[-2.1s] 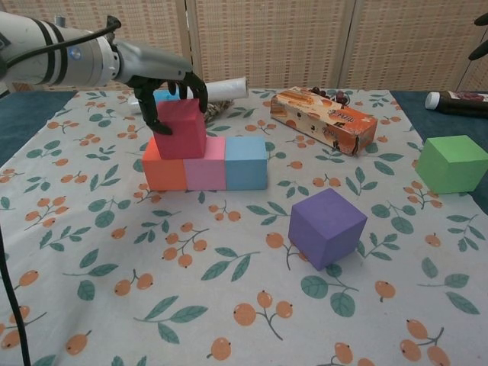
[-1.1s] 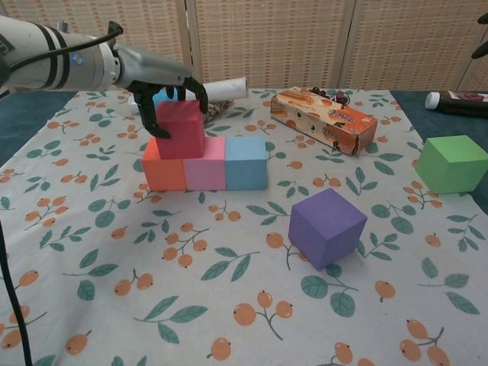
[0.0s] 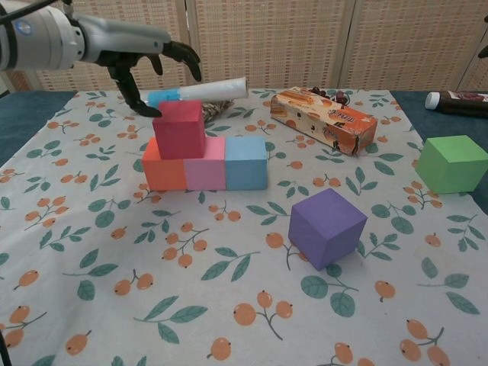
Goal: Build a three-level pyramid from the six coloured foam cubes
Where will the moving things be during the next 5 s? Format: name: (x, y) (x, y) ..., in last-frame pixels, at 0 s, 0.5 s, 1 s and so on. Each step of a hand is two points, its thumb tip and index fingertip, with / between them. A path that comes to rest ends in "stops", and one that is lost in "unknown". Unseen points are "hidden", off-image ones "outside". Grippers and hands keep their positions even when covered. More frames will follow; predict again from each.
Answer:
purple foam cube: (327, 228) (327, 228) (327, 228) (327, 228) (323, 207) (291, 157) (252, 110) (233, 128) (229, 124) stops
left robot hand: (160, 115)/(199, 80) (93, 101)/(128, 55) (65, 123)/(101, 77) (58, 129)/(95, 83) (50, 130)/(86, 83) (54, 136)/(89, 88) (61, 144)/(96, 94) (57, 147)/(93, 98) (54, 149)/(91, 99) (52, 151)/(89, 102) (51, 153)/(88, 103)
right robot hand: (486, 108)/(479, 56) (447, 169)/(397, 96) (382, 223)/(323, 162) (362, 239)/(307, 190) (347, 222)/(307, 173) (309, 171)/(282, 125) (266, 121)/(251, 81) (244, 137)/(231, 99) (240, 134)/(227, 96) (237, 136)/(227, 98) (236, 138)/(227, 99)

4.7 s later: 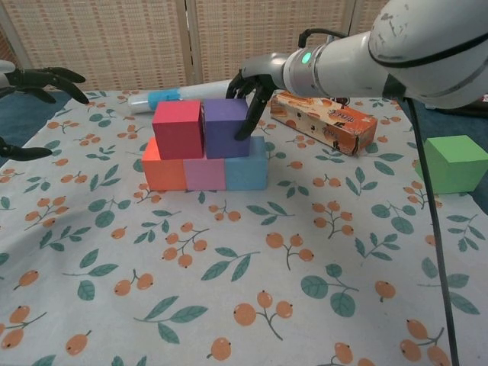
left robot hand: (51, 153)/(88, 103) (52, 153)/(88, 104) (52, 154)/(89, 104) (52, 156)/(89, 106) (52, 158)/(88, 108) (55, 159)/(93, 110) (58, 162)/(94, 122) (86, 164)/(121, 125) (106, 164)/(141, 125) (116, 165)/(151, 126) (119, 167)/(153, 128)
right robot hand: (236, 138)/(227, 100) (236, 137)/(227, 99) (236, 137)/(228, 100) (235, 138)/(227, 101) (233, 140)/(226, 102) (234, 141)/(223, 91) (247, 120)/(233, 69) (255, 130)/(241, 80) (257, 138)/(244, 89) (250, 146)/(237, 97) (255, 150)/(241, 100)

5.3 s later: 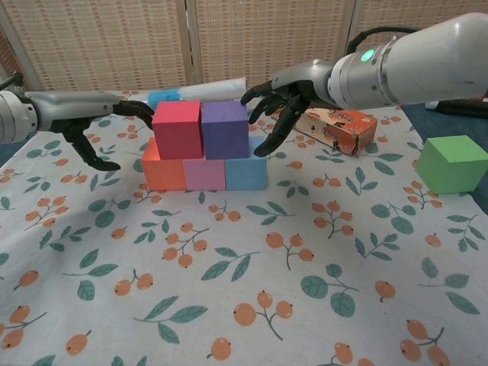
green foam cube: (452, 164) (452, 164) (452, 164) (452, 164) (452, 164) (452, 164) (452, 164) (436, 154) (374, 120) (254, 74) (222, 77)
left robot hand: (120, 168)/(154, 129) (124, 169)/(158, 130) (123, 169)/(158, 131) (103, 159)/(137, 118) (76, 149)/(110, 104) (54, 147)/(89, 98) (46, 148)/(80, 97) (42, 150)/(75, 100) (43, 158)/(75, 110) (53, 165)/(85, 117) (53, 163)/(85, 115)
right robot hand: (255, 154)/(242, 103) (254, 155)/(240, 103) (255, 154)/(241, 103) (294, 132)/(273, 75) (369, 120)/(339, 59) (451, 141)/(414, 81) (466, 165)/(430, 117) (447, 163)/(416, 126) (385, 128)/(358, 84) (262, 78)/(238, 34) (223, 81)/(207, 40)

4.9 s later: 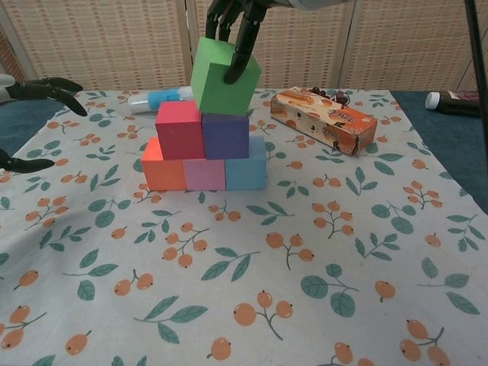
green foam cube: (225, 77) (208, 80) (194, 88) (194, 88) (194, 87) (193, 78) (203, 82) (200, 86) stops
left robot hand: (53, 163)/(85, 115) (52, 162)/(85, 114) (52, 161)/(84, 112) (52, 162)/(84, 114) (48, 162)/(80, 114) (45, 159)/(76, 110) (47, 160)/(79, 110) (47, 162)/(78, 112) stops
right robot hand: (226, 81)/(210, 40) (209, 82)/(194, 37) (207, 82)/(184, 20) (217, 87)/(188, 34) (213, 99)/(188, 58) (209, 90)/(189, 47) (215, 94)/(203, 51) (211, 98)/(201, 56) (210, 100)/(200, 57) (209, 102)/(199, 56) (210, 103)/(198, 51)

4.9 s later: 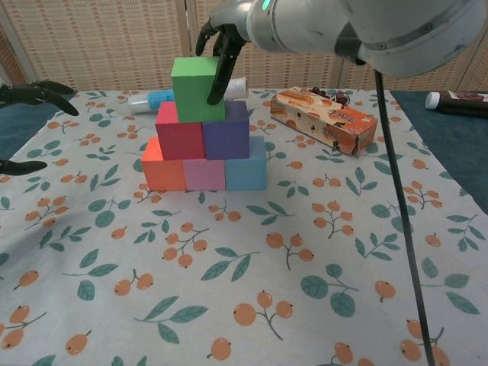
left robot hand: (46, 165)/(78, 114) (47, 164)/(79, 114) (47, 167)/(78, 118) (69, 172)/(97, 130) (94, 173)/(121, 137) (115, 171)/(139, 135) (127, 177)/(152, 140) (127, 181)/(154, 143) (129, 185)/(156, 147) (133, 185)/(160, 148) (126, 177)/(152, 140)
right robot hand: (210, 103)/(197, 54) (212, 104)/(199, 41) (225, 85)/(210, 18) (284, 78)/(269, 23) (301, 97)/(287, 47) (275, 112)/(267, 63) (256, 120)/(251, 75) (257, 107)/(261, 81) (260, 115)/(268, 105) (247, 124)/(252, 116) (241, 121)/(248, 114)

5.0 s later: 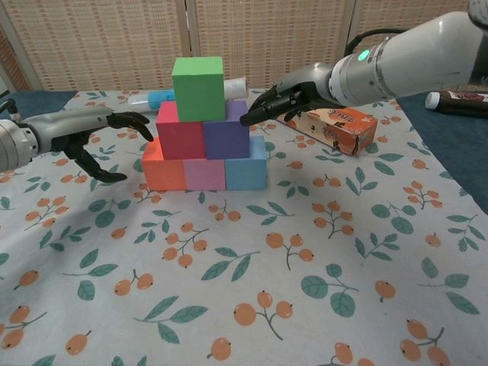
left robot hand: (126, 177)/(152, 140) (131, 178)/(156, 140) (124, 181)/(152, 144) (136, 178)/(162, 146) (135, 178)/(159, 146) (132, 176)/(159, 141) (110, 179)/(138, 143) (88, 203)/(115, 168) (114, 204)/(141, 170) (120, 204)/(143, 172) (121, 203)/(143, 172)
right robot hand: (241, 121)/(248, 114) (241, 122)/(247, 114) (250, 124)/(252, 117) (242, 133)/(250, 123) (242, 136)/(249, 124) (245, 134)/(250, 124) (265, 129)/(268, 118) (278, 152)/(282, 138) (264, 169)/(269, 154) (255, 169)/(264, 153) (255, 169)/(264, 153)

